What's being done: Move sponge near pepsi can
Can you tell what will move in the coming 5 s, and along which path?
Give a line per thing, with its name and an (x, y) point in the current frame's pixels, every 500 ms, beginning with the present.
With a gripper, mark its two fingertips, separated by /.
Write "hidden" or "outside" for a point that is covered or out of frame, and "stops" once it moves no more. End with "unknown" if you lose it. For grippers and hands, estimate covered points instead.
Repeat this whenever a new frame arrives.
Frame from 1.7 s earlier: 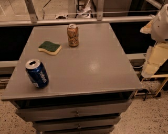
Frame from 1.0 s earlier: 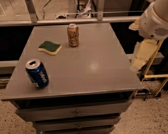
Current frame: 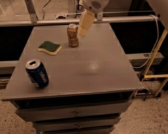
green and yellow sponge: (50, 48) (50, 48) (50, 48) (50, 48) (50, 48) (50, 48) (50, 48) (50, 46) (50, 43) (49, 46) (48, 48)
robot gripper: (81, 38)/(79, 3) (78, 39)/(77, 4) (68, 43)/(68, 10) (57, 50)/(60, 17) (52, 56)/(56, 24) (48, 63)/(54, 32) (46, 67)/(53, 38) (47, 68)/(54, 42) (48, 65)/(55, 42) (48, 59)/(53, 44) (49, 55)/(52, 46)

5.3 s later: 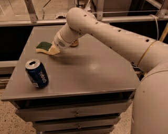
green and yellow sponge: (48, 48) (48, 48) (46, 47) (39, 38) (33, 30) (40, 24) (51, 18) (65, 19) (74, 22) (69, 26) (70, 33)
robot gripper: (50, 53)/(52, 47) (50, 53)/(52, 47) (49, 50)/(50, 44) (41, 37)/(42, 33) (35, 28)/(36, 23) (42, 21)/(43, 17) (54, 15)/(55, 11) (69, 16)/(69, 11) (76, 18)/(77, 14) (73, 23)/(74, 19) (76, 31)/(77, 26)

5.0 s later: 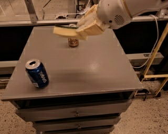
green and yellow sponge: (70, 33) (70, 34) (68, 44) (67, 53) (67, 60) (65, 64) (63, 69) (64, 72) (67, 77) stops
robot gripper: (76, 31)/(77, 26) (76, 33)/(76, 28) (74, 44)/(74, 39) (73, 54)/(73, 49) (73, 62)/(73, 56) (72, 66)/(71, 60) (70, 71)/(68, 65) (72, 78)/(68, 62) (77, 90)/(67, 48) (81, 88)/(73, 41) (87, 77)/(85, 30)

